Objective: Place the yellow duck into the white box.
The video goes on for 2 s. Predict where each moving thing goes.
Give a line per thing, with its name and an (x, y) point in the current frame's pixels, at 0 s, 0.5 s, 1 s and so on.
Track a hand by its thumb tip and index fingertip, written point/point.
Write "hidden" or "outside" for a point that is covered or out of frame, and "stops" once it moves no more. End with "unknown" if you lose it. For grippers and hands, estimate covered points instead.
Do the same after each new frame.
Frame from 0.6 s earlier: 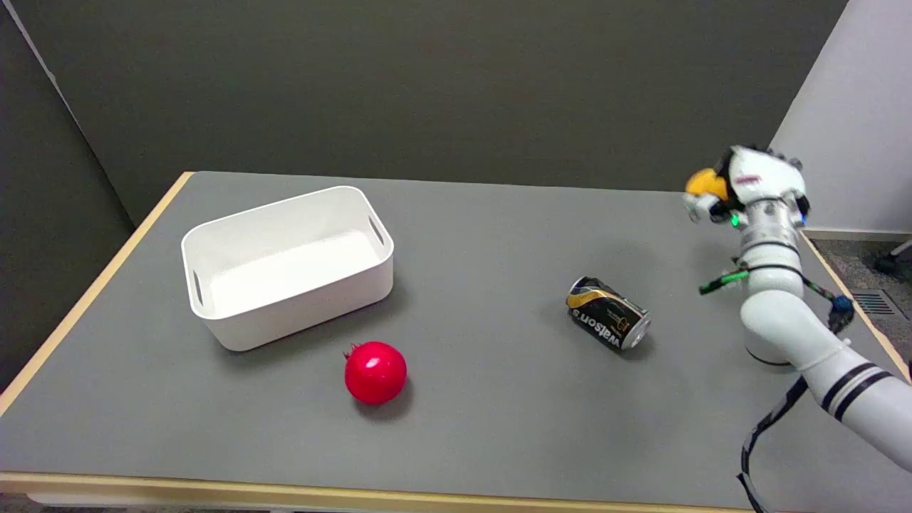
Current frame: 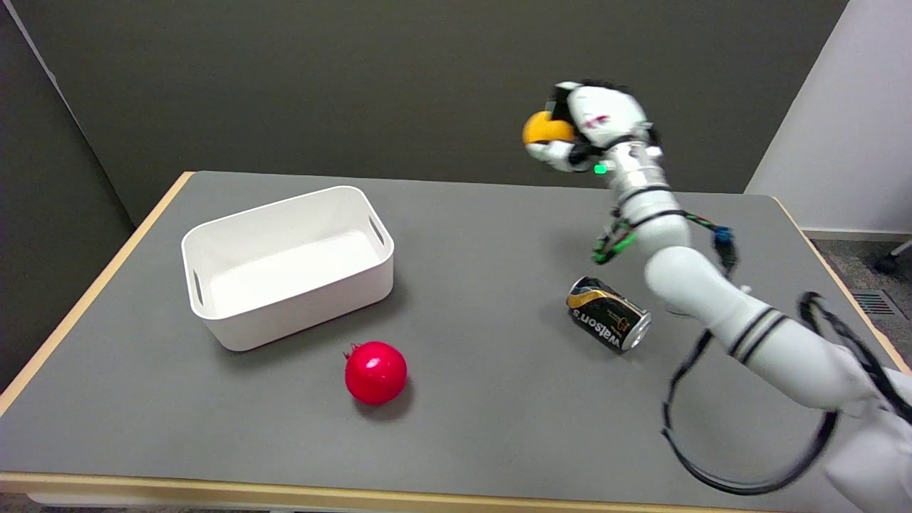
yellow duck: (549, 131) (434, 132) (333, 141) (291, 190) (269, 256)
white robot hand: (532, 148)/(551, 113) (420, 151)/(434, 113) (322, 162)/(332, 121) (289, 192)/(299, 150) (294, 188)/(305, 130)

